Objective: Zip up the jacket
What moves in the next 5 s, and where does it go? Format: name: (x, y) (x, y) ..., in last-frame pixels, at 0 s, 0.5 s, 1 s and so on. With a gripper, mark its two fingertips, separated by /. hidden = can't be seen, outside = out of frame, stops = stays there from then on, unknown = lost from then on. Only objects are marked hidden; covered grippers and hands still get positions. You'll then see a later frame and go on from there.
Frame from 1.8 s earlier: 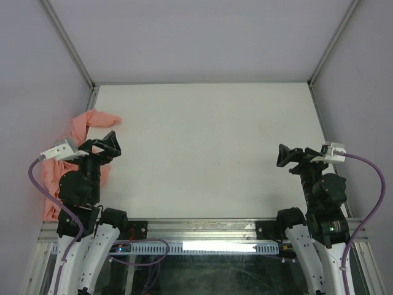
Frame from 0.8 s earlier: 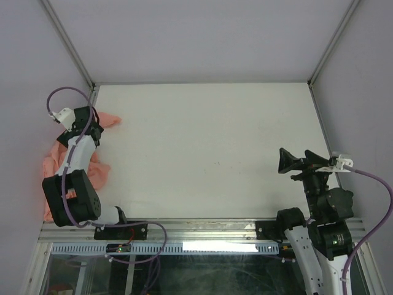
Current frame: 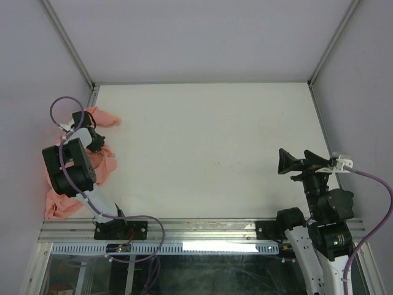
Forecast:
salmon pink jacket: (80, 165) (129, 139) (174, 130) (185, 130) (184, 128) (186, 129) (190, 130) (187, 117) (183, 101) (188, 108) (197, 132)
robot's left gripper: (101, 148)/(101, 147) (171, 114)/(171, 114) (228, 121)/(234, 120) (173, 124)/(190, 120) (142, 139)/(163, 139) (144, 133)/(153, 133) (145, 122)/(145, 122) (140, 114)/(140, 114) (105, 49)/(106, 49) (117, 57)/(118, 57) (149, 83)/(152, 83)
robot's right gripper: (281, 148)/(304, 150) (276, 148)/(299, 148) (270, 147)/(292, 147) (244, 146)/(262, 144) (215, 158)/(230, 149) (197, 152)/(210, 139) (182, 143)/(194, 130) (205, 119)/(205, 119) (253, 55)/(253, 55) (268, 52)/(268, 52) (255, 73)/(256, 73)

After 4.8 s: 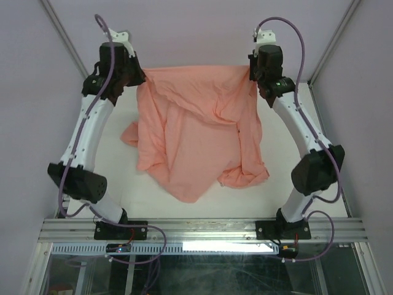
salmon pink jacket: (196, 128) (198, 139) (200, 140) (199, 138) (198, 136) (194, 133) (192, 136) stops
robot's left gripper: (143, 75)/(143, 75) (145, 84)/(157, 81) (178, 126)/(193, 125) (208, 154)/(222, 156) (200, 144)/(213, 143) (186, 138)/(199, 136) (189, 143)/(203, 141) (183, 139)/(198, 136) (188, 159)/(203, 159) (188, 161)/(205, 162) (187, 161)/(204, 162)
robot's right gripper: (258, 67)/(258, 67) (251, 81)/(261, 80) (250, 131)/(266, 133) (253, 157)/(269, 163) (255, 164)/(257, 165) (289, 108)/(289, 108) (253, 118)/(253, 118) (201, 171)/(204, 167) (220, 150)/(230, 147) (245, 131)/(252, 134) (242, 126)/(243, 127)

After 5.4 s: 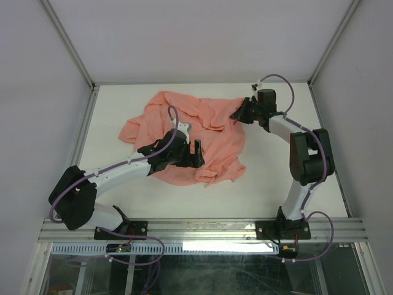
salmon pink jacket: (190, 137) (184, 138) (183, 137) (183, 136) (183, 136) (185, 136) (186, 136) (193, 137) (199, 138) stops
robot's left gripper: (187, 161)/(204, 162) (185, 162)/(202, 163) (188, 163)/(204, 164) (197, 159)/(215, 164) (193, 159)/(211, 165) (164, 164)/(179, 165) (186, 158)/(204, 159) (182, 165)/(194, 167) (167, 163)/(183, 162) (159, 156)/(176, 153) (160, 146)/(169, 142)
robot's right gripper: (231, 117)/(231, 117) (184, 92)/(187, 92) (211, 120)/(224, 120) (226, 157)/(241, 157) (235, 161)/(235, 161) (243, 157)/(243, 157) (243, 158)/(243, 158) (250, 157)/(250, 157) (267, 149)/(270, 151) (230, 148)/(240, 148) (209, 161)/(219, 159)

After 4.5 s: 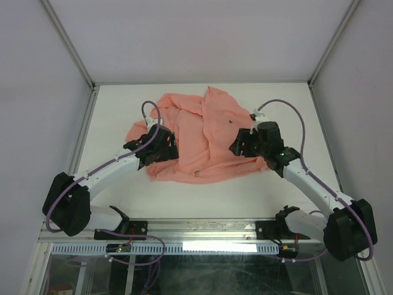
salmon pink jacket: (200, 138) (200, 138) (200, 138) (202, 140) (202, 141) (202, 142) (202, 142) (202, 140) (197, 136) (194, 134) (193, 134)
robot's left gripper: (159, 156)/(176, 154) (160, 146)/(169, 142) (165, 140)/(165, 140) (189, 150)/(190, 150) (200, 166)/(212, 169) (178, 120)/(191, 118) (181, 107)/(188, 106) (185, 103)/(185, 103) (170, 67)/(175, 64) (172, 127)/(186, 122) (169, 167)/(182, 163)
robot's right gripper: (231, 148)/(241, 148) (209, 161)/(219, 159) (209, 162)/(219, 160) (212, 160)/(222, 158) (215, 161)/(226, 159) (205, 167)/(213, 165) (200, 176)/(206, 174) (204, 178)/(204, 178) (207, 180)/(207, 180) (216, 160)/(221, 159) (228, 155)/(236, 155)

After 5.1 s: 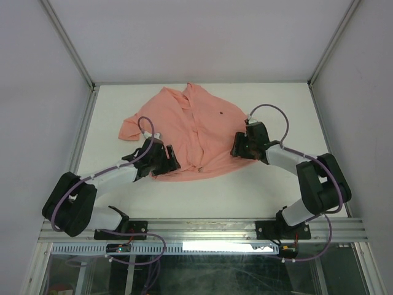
robot's left gripper: (167, 171)/(180, 167) (165, 171)/(178, 166) (184, 160)/(191, 158) (181, 170)/(187, 169) (172, 171)/(183, 169) (182, 161)/(194, 159) (191, 170)/(202, 168) (188, 177)/(199, 174) (186, 176)/(197, 172) (189, 173)/(198, 169) (194, 174)/(200, 169)
robot's right gripper: (232, 153)/(242, 154) (228, 159)/(240, 159) (201, 162)/(210, 159) (208, 160)/(215, 158) (217, 159)/(217, 159) (205, 165)/(205, 165) (209, 174)/(214, 171) (204, 183)/(211, 180) (206, 180)/(207, 180) (206, 177)/(206, 177) (201, 175)/(201, 175)

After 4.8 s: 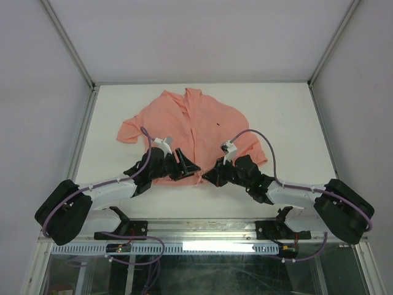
robot's left gripper: (194, 172)/(200, 168) (197, 171)/(200, 168) (197, 167)/(197, 167) (194, 159)/(195, 159) (194, 157)/(195, 157) (195, 156)/(195, 156) (192, 155)/(192, 155) stops
robot's right gripper: (202, 176)/(202, 176) (200, 174)/(200, 174) (202, 176)/(202, 176) (202, 172)/(208, 168) (201, 168)/(208, 163) (192, 175)/(196, 171) (195, 187)/(196, 182) (195, 167)/(201, 162) (194, 167)/(197, 165) (194, 168)/(195, 166) (195, 168)/(195, 167)

